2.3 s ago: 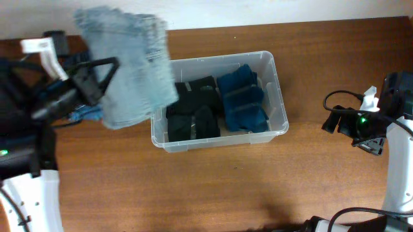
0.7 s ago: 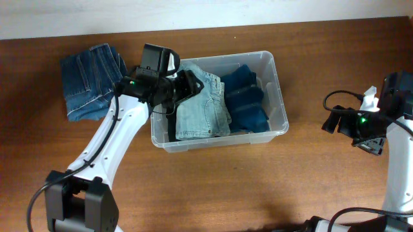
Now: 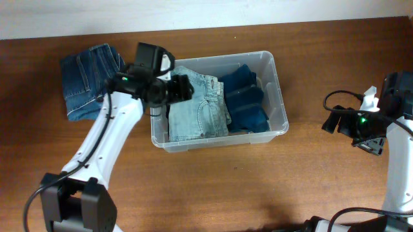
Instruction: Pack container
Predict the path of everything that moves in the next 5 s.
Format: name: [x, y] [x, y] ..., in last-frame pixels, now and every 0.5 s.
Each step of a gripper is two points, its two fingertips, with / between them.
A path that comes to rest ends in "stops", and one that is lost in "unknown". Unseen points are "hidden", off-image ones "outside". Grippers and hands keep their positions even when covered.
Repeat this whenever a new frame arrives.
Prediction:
robot's left gripper: [173, 96]/[194, 90] [165, 80]/[174, 78] [177, 88]/[177, 88] [174, 100]/[174, 100] [172, 101]/[172, 101] [168, 95]/[179, 96] [141, 98]/[171, 100] [138, 102]/[166, 102] [146, 107]/[163, 106] [147, 106]/[156, 106] [150, 105]/[158, 104]

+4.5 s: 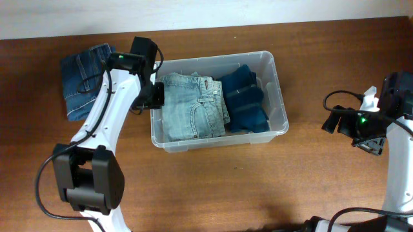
robot's left gripper: [147, 106]/[156, 106] [150, 105]/[158, 104] [150, 105]/[158, 104] [151, 106]/[158, 105] [153, 106]/[155, 106] [154, 104]/[156, 104] [150, 104]/[160, 104] [135, 78]/[165, 79] [50, 63]/[85, 51] [37, 75]/[68, 60] [56, 78]/[76, 67]

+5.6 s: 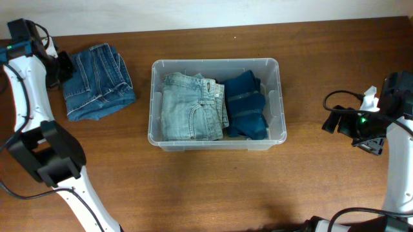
dark blue folded jeans: [96, 82] [96, 82] [96, 82] [96, 82] [96, 82] [97, 83] [105, 90] stops
robot's left gripper: [73, 75]/[73, 75] [85, 79]/[85, 79] [88, 78]/[88, 78] [88, 82]/[88, 82] [92, 91]/[92, 91] [97, 97]/[97, 97] [111, 101]/[111, 101] [97, 86]/[105, 80] [54, 101]/[73, 80] [70, 107]/[86, 87] [78, 107]/[91, 86]

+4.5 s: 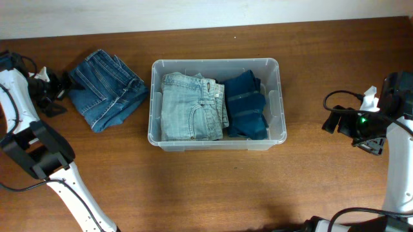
dark blue folded jeans: [105, 90] [105, 90] [105, 90] [106, 90] [102, 85] [89, 65] [130, 42] [203, 52] [240, 70] [250, 82] [252, 92]
robot's left gripper: [70, 107]/[86, 87] [78, 107]/[91, 86] [82, 103]/[92, 86] [88, 96]/[89, 94] [79, 84]/[80, 81] [71, 62]/[72, 59] [107, 28]/[109, 26] [191, 46]/[195, 45] [234, 62]/[239, 62] [252, 77]/[257, 76] [247, 87]/[258, 85]

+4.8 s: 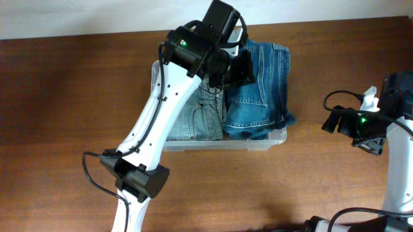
dark blue folded jeans: [256, 90] [248, 95] [240, 101] stops
robot's left gripper: [249, 83]/[256, 81] [244, 93]/[254, 90] [224, 84]/[239, 82] [208, 96]/[222, 96] [205, 94]/[220, 95] [201, 77]/[217, 77] [200, 88]/[212, 89] [197, 81]/[214, 83] [187, 64]/[220, 71] [151, 66]/[198, 81] [147, 77]/[194, 92]

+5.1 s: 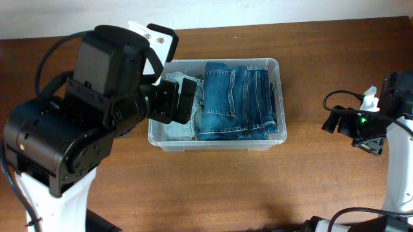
robot's left gripper: [147, 77]/[194, 92] [154, 87]/[197, 103] [155, 109]/[193, 126] [120, 143]/[157, 151] [113, 144]/[149, 151] [111, 144]/[148, 150] [110, 146]/[146, 150] stops

